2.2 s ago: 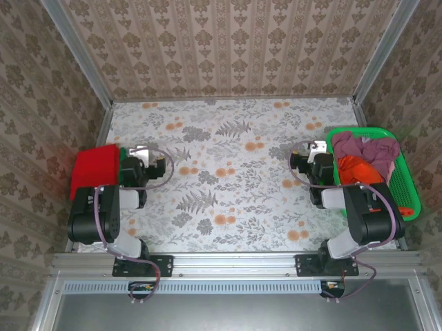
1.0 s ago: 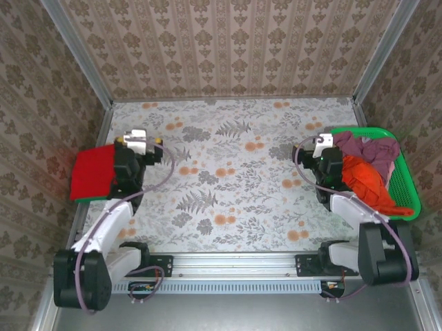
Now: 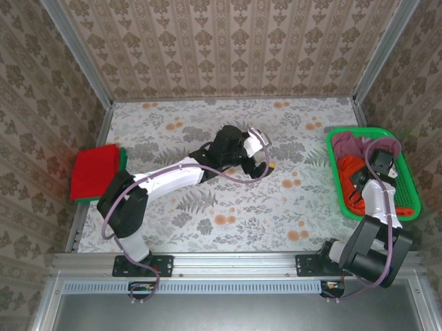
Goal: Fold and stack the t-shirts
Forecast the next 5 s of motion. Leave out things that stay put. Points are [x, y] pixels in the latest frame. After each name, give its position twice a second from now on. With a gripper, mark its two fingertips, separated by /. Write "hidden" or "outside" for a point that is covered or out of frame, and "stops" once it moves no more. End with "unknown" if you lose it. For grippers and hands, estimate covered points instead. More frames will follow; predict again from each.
orange t-shirt: [368, 188] [357, 164] [347, 141] [273, 109] [270, 125] [253, 159] [253, 166] [254, 167] [214, 166] [181, 163] [179, 162]
robot's left gripper: [260, 143]/[273, 165] [262, 140]/[276, 161] [256, 130]/[272, 148] [215, 136]/[236, 147] [195, 152]/[218, 159] [190, 153]/[213, 158] [198, 160]/[221, 161] [222, 175]/[232, 175] [191, 145]/[191, 145] [176, 155]/[197, 151] [159, 193]/[179, 182]
robot's right gripper: [359, 180]/[366, 189] [367, 173]/[367, 173] [356, 105]/[356, 105] [284, 69]/[284, 69] [270, 97]/[270, 97] [229, 100]/[246, 102] [260, 117]/[280, 124] [282, 134]/[302, 143] [277, 137]/[297, 146] [265, 142]/[285, 149] [234, 145]/[254, 148]

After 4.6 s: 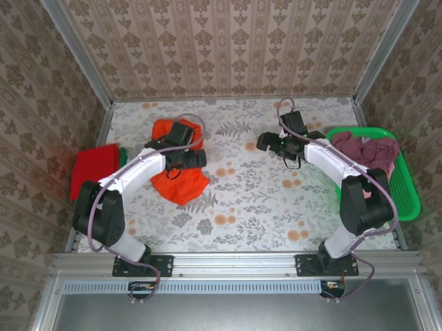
orange t-shirt: [179, 162] [179, 162] [177, 162] [174, 162] [180, 159] [200, 149] [220, 139] [224, 152] [222, 164] stops
robot's left gripper: [178, 163]/[200, 161] [160, 194]/[177, 182] [165, 188]/[166, 188] [153, 197]/[153, 196] [153, 196]/[153, 196] [146, 183]/[146, 182] [134, 145]/[134, 145] [146, 156]/[146, 156] [158, 185]/[159, 185] [153, 190]/[164, 183] [153, 199]/[166, 189]
robot's right gripper: [261, 145]/[280, 151] [231, 146]/[250, 149] [226, 144]/[244, 148] [207, 151]/[213, 153] [198, 143]/[200, 144] [213, 138]/[213, 138] [264, 99]/[264, 99] [277, 121]/[277, 121] [262, 136]/[267, 137] [262, 162]/[279, 159] [264, 183]/[277, 180]

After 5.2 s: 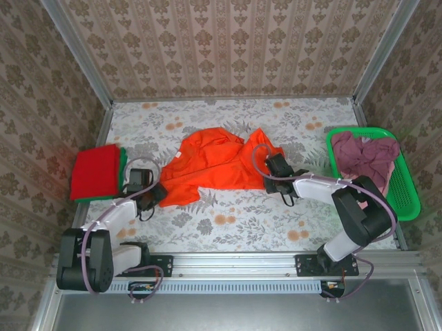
orange t-shirt: [220, 165] [222, 166] [222, 167] [222, 167] [222, 167] [222, 166] [222, 166] [221, 165] [223, 155] [229, 131] [219, 133]
robot's left gripper: [154, 199]/[163, 192] [156, 196]/[156, 196] [156, 196]/[156, 196] [156, 196]/[157, 195] [157, 195]/[157, 195] [158, 189]/[159, 189] [154, 195]/[163, 187] [162, 191]/[163, 190] [155, 162]/[155, 162] [125, 92]/[126, 92] [112, 61]/[112, 61]
robot's right gripper: [270, 182]/[274, 181] [285, 178]/[285, 178] [280, 175]/[294, 180] [285, 190]/[293, 191] [286, 186]/[286, 186] [288, 173]/[288, 173] [288, 176]/[288, 176] [287, 176]/[287, 176] [293, 151]/[293, 151] [319, 92]/[319, 92] [321, 61]/[321, 61]

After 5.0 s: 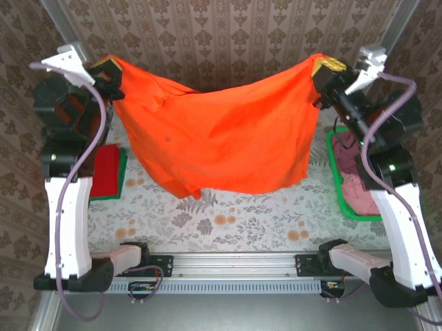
orange t-shirt: [218, 133] [210, 101] [214, 96] [223, 147] [223, 151] [224, 156] [224, 151] [223, 146] [223, 143] stops
robot's left gripper: [113, 59]/[113, 59] [126, 43]/[126, 43] [123, 74]/[123, 74] [163, 180]/[163, 180] [161, 188]/[161, 187] [162, 196]/[162, 195] [160, 181]/[160, 181] [161, 165]/[161, 165] [162, 153]/[162, 152] [164, 143]/[165, 143] [167, 147]/[167, 147]
robot's right gripper: [319, 59]/[319, 59] [297, 39]/[297, 39] [315, 68]/[315, 68] [293, 178]/[293, 178] [297, 183]/[297, 183] [298, 197]/[298, 197] [298, 185]/[298, 186] [295, 167]/[295, 167] [293, 159]/[293, 159] stops

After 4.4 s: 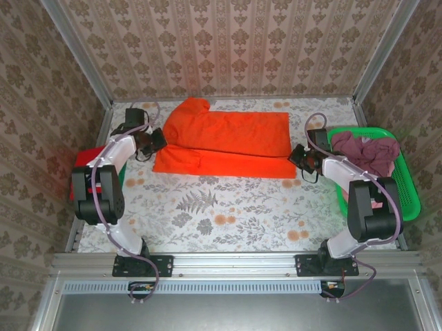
orange t-shirt: [223, 141] [223, 141] [223, 141] [223, 141] [223, 141] [224, 143] [225, 150] [225, 161] [226, 161] [224, 157] [224, 157]
robot's left gripper: [164, 144]/[164, 144] [166, 146]/[166, 146] [166, 147]/[167, 147] [166, 147]/[166, 147] [159, 150]/[175, 140] [164, 160]/[179, 148] [163, 173]/[176, 160] [166, 182]/[181, 170] [169, 181]/[183, 168] [166, 171]/[179, 159] [165, 164]/[182, 154]
robot's right gripper: [293, 158]/[293, 158] [292, 157]/[292, 157] [291, 155]/[291, 155] [290, 152]/[290, 152] [282, 144]/[294, 152] [260, 158]/[273, 162] [268, 169]/[281, 176] [266, 175]/[279, 180] [224, 173]/[236, 176] [211, 163]/[222, 166] [229, 158]/[241, 161]

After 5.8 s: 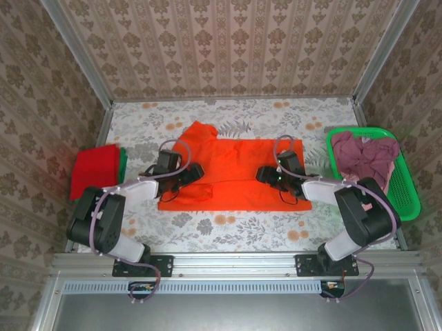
robot's left gripper: [184, 182]/[200, 172] [171, 140]/[192, 135] [179, 128]/[190, 134] [184, 134]/[190, 138] [187, 137]/[187, 137] [187, 137]/[187, 137] [187, 137]/[187, 137] [187, 137]/[187, 137] [187, 125]/[187, 125] [186, 138]/[186, 138] [179, 151]/[180, 151]
robot's right gripper: [259, 174]/[272, 179] [262, 157]/[275, 161] [263, 155]/[277, 158] [263, 155]/[277, 159] [266, 154]/[279, 158] [295, 135]/[303, 140] [299, 140]/[303, 143] [301, 142]/[301, 142] [304, 138]/[304, 138] [309, 147]/[309, 147] [312, 164]/[312, 164]

